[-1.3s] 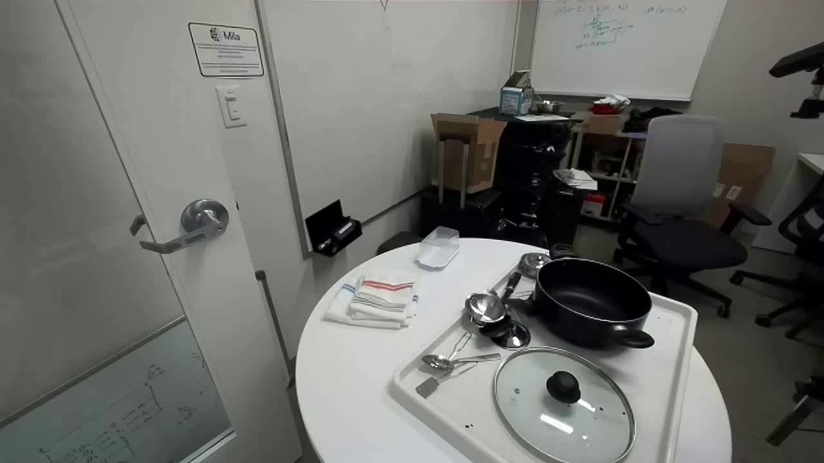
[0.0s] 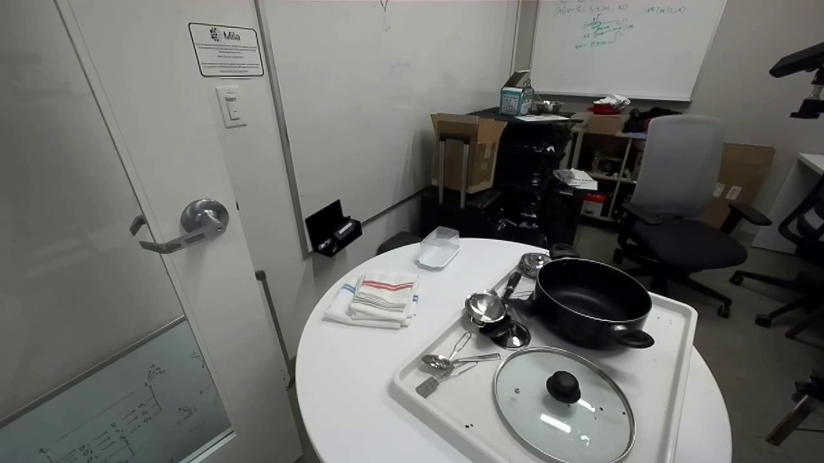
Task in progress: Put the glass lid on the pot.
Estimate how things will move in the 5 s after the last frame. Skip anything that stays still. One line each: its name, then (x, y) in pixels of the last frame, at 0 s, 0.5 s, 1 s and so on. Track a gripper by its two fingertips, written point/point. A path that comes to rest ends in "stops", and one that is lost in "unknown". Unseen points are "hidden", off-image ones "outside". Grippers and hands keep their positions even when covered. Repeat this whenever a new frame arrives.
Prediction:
glass lid with black knob: (564, 404) (564, 404) (564, 404) (564, 404) (564, 404) (564, 404) (564, 404) (564, 404) (563, 404) (566, 405) (580, 400)
gripper: outside (780, 207)/(766, 225) (706, 243)/(688, 269) (653, 279)/(636, 312) (615, 315)/(600, 350) (590, 346)/(576, 383) (565, 364)/(550, 399) (563, 371)/(549, 407) (566, 376)/(555, 405) (562, 374)/(556, 393) (581, 373)/(575, 393)

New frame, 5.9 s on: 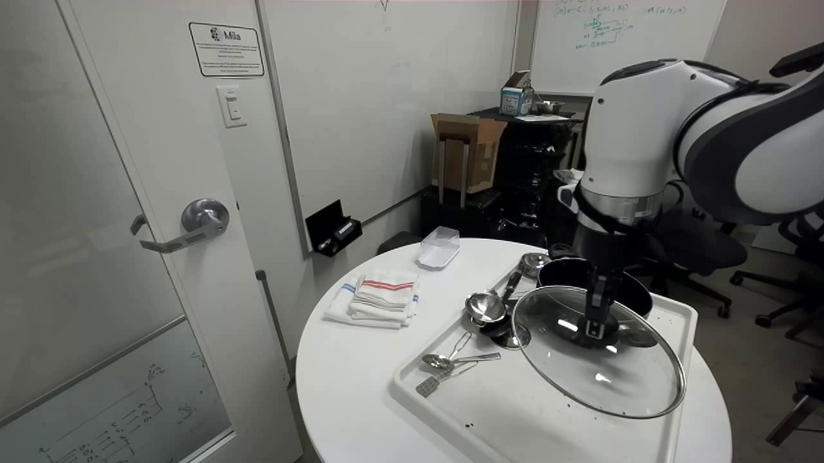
glass lid with black knob: (599, 351) (611, 308) (623, 271) (621, 256) (605, 260) (592, 270) (594, 274) (596, 278) (597, 282) stops
gripper: (597, 315)/(591, 334) (612, 276)/(604, 290) (627, 246)/(615, 256) (629, 234)/(613, 240) (613, 240)/(596, 245) (601, 253)/(584, 257) (604, 262)/(586, 267) (605, 265)/(588, 269) stops

